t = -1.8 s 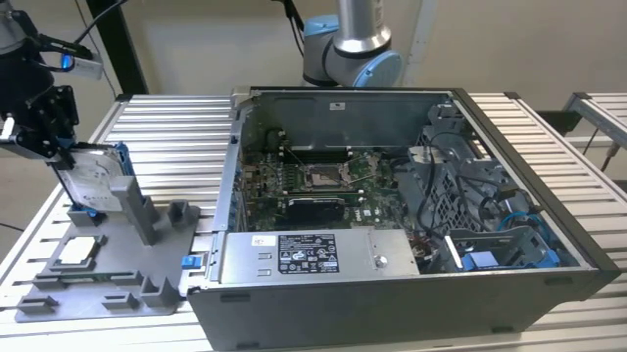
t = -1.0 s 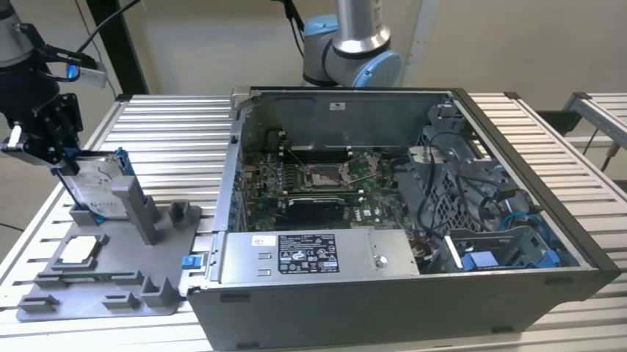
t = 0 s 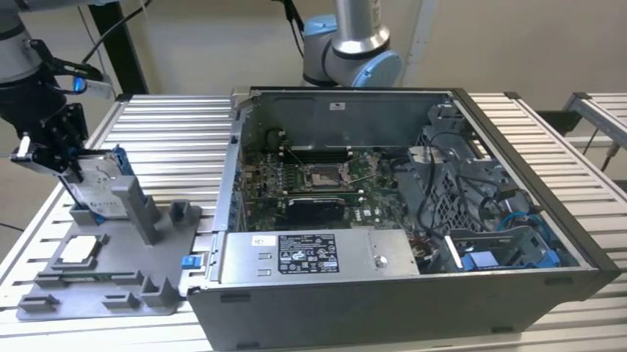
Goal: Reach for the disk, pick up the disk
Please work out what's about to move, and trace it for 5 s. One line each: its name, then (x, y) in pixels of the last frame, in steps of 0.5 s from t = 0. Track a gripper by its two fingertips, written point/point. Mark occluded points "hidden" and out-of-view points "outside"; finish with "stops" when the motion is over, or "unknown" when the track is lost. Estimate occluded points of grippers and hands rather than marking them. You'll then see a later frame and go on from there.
hard disk in blue caddy: (102, 185) (102, 185) (102, 185) (102, 185) (102, 185) (101, 182) (99, 178) (97, 174) (95, 170) (92, 165) (87, 153)
gripper: (84, 182)/(84, 182) (86, 186)/(86, 186) (87, 186)/(87, 186) (88, 187)/(88, 187) (89, 187)/(89, 187) (89, 187)/(89, 187) (89, 188)/(89, 188) (89, 187)/(89, 187) (83, 179)/(83, 179) (76, 168)/(76, 168) (69, 157)/(69, 157)

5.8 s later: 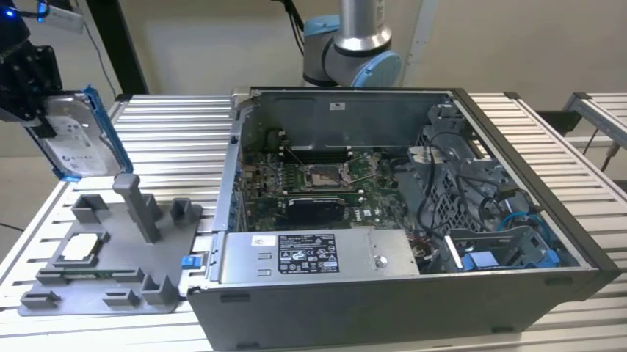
hard disk in blue caddy: (78, 135) (71, 120) (64, 106) (57, 92) (49, 77) (45, 67) (40, 59) (36, 50) (31, 41) (44, 41) (57, 42)
gripper: (56, 138)/(56, 138) (47, 124)/(47, 124) (38, 110)/(38, 110) (28, 95)/(28, 95) (18, 78)/(18, 78) (7, 61)/(7, 61) outside outside outside (8, 30)/(8, 30) (24, 30)/(24, 30)

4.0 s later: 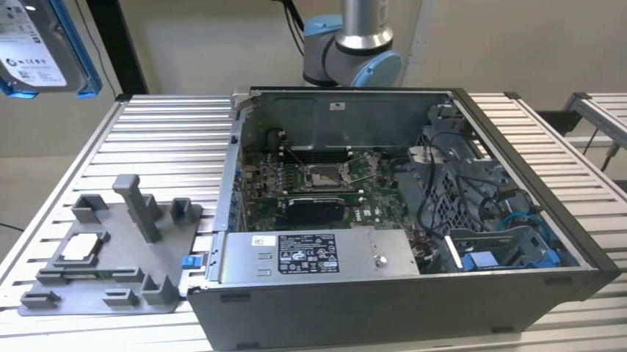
hard disk in blue caddy: (31, 41) (44, 41) (57, 42) (69, 42) (78, 42) (87, 42) (97, 42) (103, 42) (110, 42) (117, 42) (125, 42)
gripper: outside (8, 30)/(8, 30) (24, 30)/(24, 30) (37, 30)/(37, 30) (48, 30)/(48, 30) (58, 30)/(58, 30) (67, 30)/(67, 30) (74, 30)/(74, 30) (82, 30)/(82, 30) (90, 29)/(90, 29) (97, 29)/(97, 29)

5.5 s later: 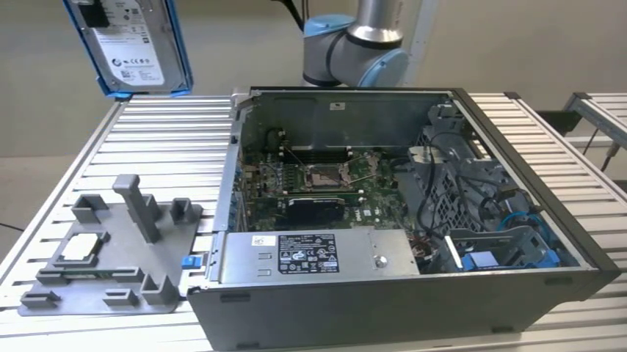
hard disk in blue caddy: (133, 42) (142, 42) (149, 42) (156, 42) (164, 42) (172, 42) (183, 42) (194, 42) (207, 42) (220, 42) (232, 42)
gripper: (106, 29)/(106, 29) (115, 29)/(115, 29) (123, 29)/(123, 29) (131, 29)/(131, 29) (138, 29)/(138, 29) (145, 29)/(145, 29) (156, 29)/(156, 29) (170, 29)/(170, 29) (185, 29)/(185, 29) (197, 29)/(197, 29) (210, 29)/(210, 29)

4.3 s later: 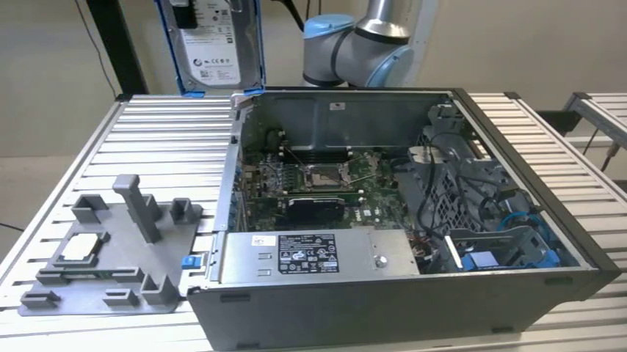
hard disk in blue caddy: (216, 42) (228, 42) (240, 42) (252, 42) (263, 42) (273, 42) (285, 42) (295, 42) (304, 42) (313, 42) (321, 42)
gripper: (192, 29)/(192, 29) (205, 29)/(205, 29) (217, 29)/(217, 29) (228, 29)/(228, 29) (240, 29)/(240, 29) (252, 29)/(252, 29) (263, 29)/(263, 29) (273, 29)/(273, 29) (283, 29)/(283, 29) (291, 29)/(291, 29) (300, 29)/(300, 29)

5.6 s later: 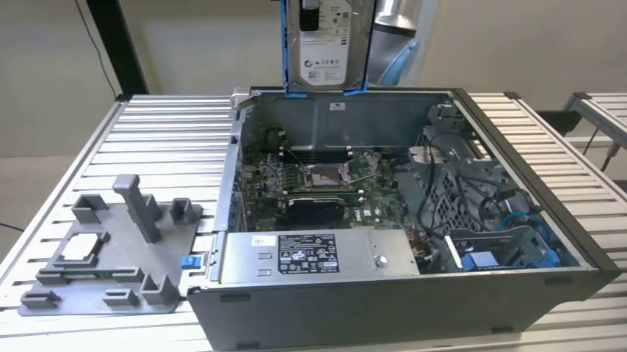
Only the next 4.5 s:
hard disk in blue caddy: (328, 42) (335, 42) (341, 42) (348, 42) (354, 42) (360, 42) (366, 42) (373, 42) (379, 42) (386, 42)
gripper: (308, 29)/(308, 29) (315, 29)/(315, 29) (321, 29)/(321, 29) (328, 29)/(328, 29) (334, 29)/(334, 29) (340, 29)/(340, 29) (344, 29)/(344, 29) (350, 29)/(350, 29) (358, 29)/(358, 29) (365, 30)/(365, 30)

